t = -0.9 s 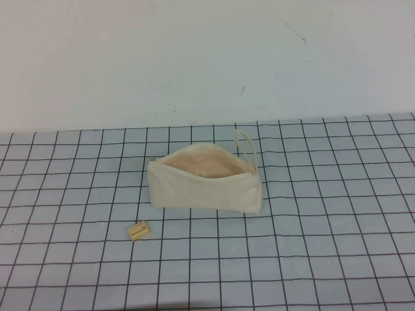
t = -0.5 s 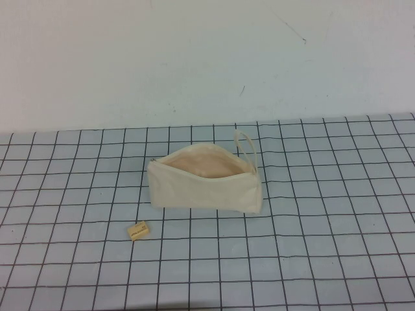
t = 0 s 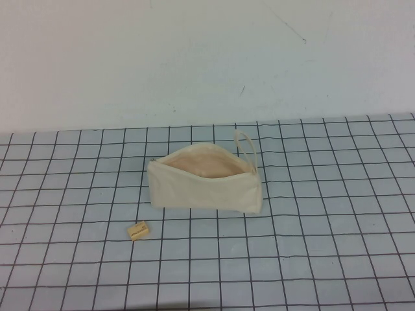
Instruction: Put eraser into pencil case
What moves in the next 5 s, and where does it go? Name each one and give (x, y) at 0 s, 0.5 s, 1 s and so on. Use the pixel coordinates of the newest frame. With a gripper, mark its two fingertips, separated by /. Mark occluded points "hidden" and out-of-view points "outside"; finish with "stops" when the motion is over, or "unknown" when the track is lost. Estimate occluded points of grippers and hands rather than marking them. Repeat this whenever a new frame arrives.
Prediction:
small yellow eraser: (138, 231) (138, 231) (138, 231) (138, 231) (138, 231) (138, 231) (138, 231) (138, 231) (143, 219) (169, 161) (185, 126)
robot's left gripper: outside outside outside outside outside outside (64, 249)/(64, 249) (119, 203)/(127, 207) (134, 227)/(150, 239) (137, 223)/(144, 228) (189, 124)/(206, 129)

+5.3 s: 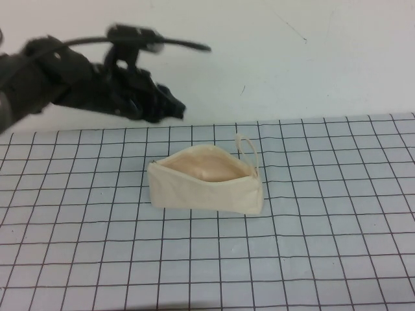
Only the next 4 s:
robot's left gripper: (180, 113)/(185, 115) (51, 8)/(51, 8) outside outside outside outside outside outside outside

